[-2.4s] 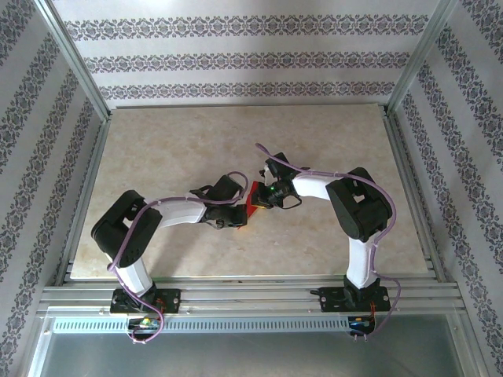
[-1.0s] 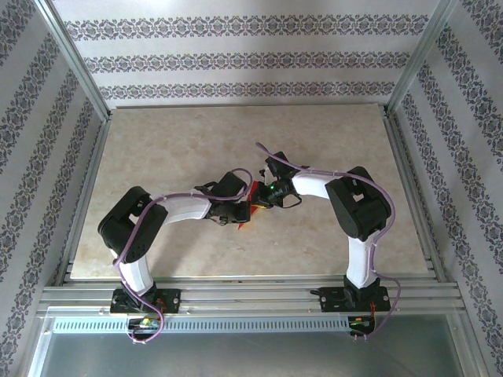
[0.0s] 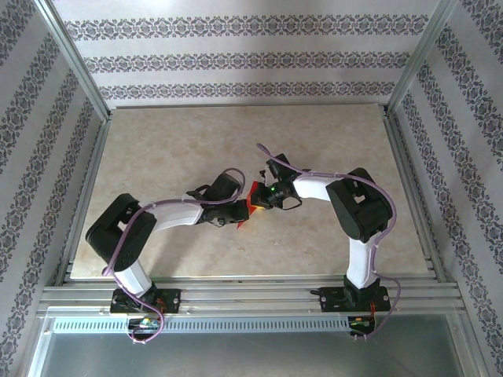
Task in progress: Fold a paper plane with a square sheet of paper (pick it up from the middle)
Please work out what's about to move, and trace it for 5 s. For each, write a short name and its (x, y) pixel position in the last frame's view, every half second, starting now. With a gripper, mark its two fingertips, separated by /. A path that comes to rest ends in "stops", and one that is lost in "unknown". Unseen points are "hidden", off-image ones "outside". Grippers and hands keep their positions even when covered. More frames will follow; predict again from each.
robot's left gripper: (247, 216)/(247, 216) (247, 215)/(248, 215) (246, 216)/(246, 216) (246, 216)/(247, 216) (246, 216)/(247, 216) (246, 216)/(247, 216) (248, 215)/(248, 215) (244, 205)/(251, 204) (196, 201)/(216, 194) (187, 205)/(209, 196) (187, 208)/(210, 199)
robot's right gripper: (251, 205)/(253, 205) (252, 204)/(253, 205) (263, 193)/(265, 194) (276, 176)/(277, 177) (256, 198)/(256, 198) (260, 199)/(260, 199) (283, 181)/(283, 182) (283, 173)/(288, 175) (254, 198)/(269, 201) (250, 195)/(266, 199) (260, 199)/(269, 202)

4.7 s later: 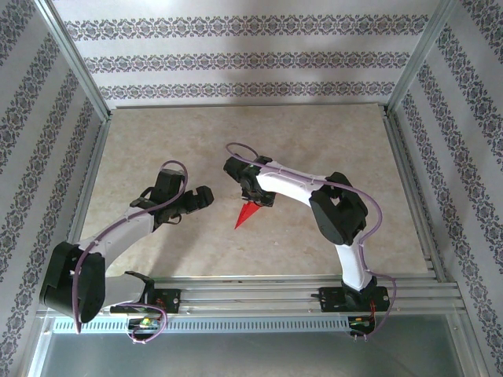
red folded paper plane: (254, 202) (253, 203) (244, 196) (235, 199) (236, 200) stops
robot's left gripper: (187, 205)/(209, 197) (188, 208)/(210, 200) (187, 204)/(210, 196) (191, 204)/(209, 194) (221, 202)/(230, 196) (228, 202)/(238, 195) (225, 204)/(237, 196) (225, 204)/(237, 197) (225, 204)/(237, 197) (232, 205)/(243, 199) (231, 214)/(244, 208)
robot's right gripper: (255, 196)/(268, 200) (263, 201)/(266, 202) (251, 189)/(252, 189) (239, 191)/(239, 191) (244, 194)/(244, 194) (245, 195)/(246, 195) (250, 198)/(251, 199) (246, 200)/(250, 203) stops

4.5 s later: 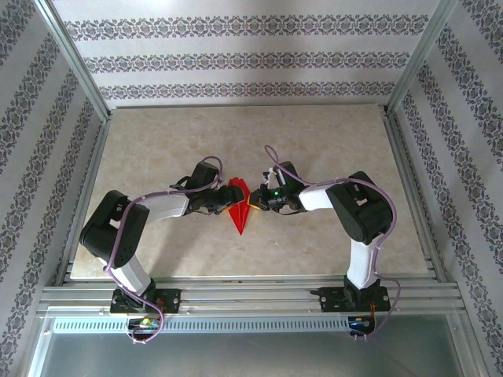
robot's left gripper: (232, 205)/(243, 199) (231, 214)/(244, 208) (234, 217)/(244, 213) (236, 214)/(245, 210) (235, 216)/(246, 212) (233, 217)/(248, 214) (231, 215)/(241, 213) (234, 210)/(240, 209) (232, 212)/(240, 211) (235, 211)/(237, 211) (229, 210)/(232, 211)
robot's right gripper: (248, 203)/(248, 203) (248, 203)/(248, 203) (248, 203)/(248, 203) (248, 203)/(248, 203) (245, 202)/(247, 204) (245, 202)/(247, 204) (245, 204)/(247, 205) (245, 204)/(247, 205) (245, 204)/(247, 206) (244, 204)/(247, 205) (265, 181)/(272, 185)

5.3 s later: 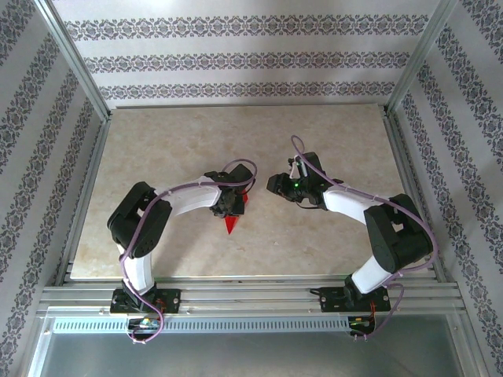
red folded paper plane: (235, 203) (236, 199) (239, 182) (244, 159) stops
robot's left gripper: (230, 212)/(234, 212) (232, 213)/(233, 213) (238, 188)/(238, 188) (241, 169)/(242, 169) (239, 173)/(243, 173) (238, 174)/(244, 174) (238, 173)/(246, 173) (232, 158)/(247, 156) (145, 171)/(175, 163) (131, 191)/(160, 185) (144, 183)/(171, 181)
robot's right gripper: (268, 186)/(275, 190) (270, 187)/(278, 192) (283, 175)/(305, 183) (295, 179)/(318, 187) (294, 180)/(317, 188) (294, 181)/(317, 189) (293, 181)/(316, 189) (294, 179)/(317, 187) (329, 166)/(358, 172) (332, 175)/(360, 178) (324, 171)/(351, 172)

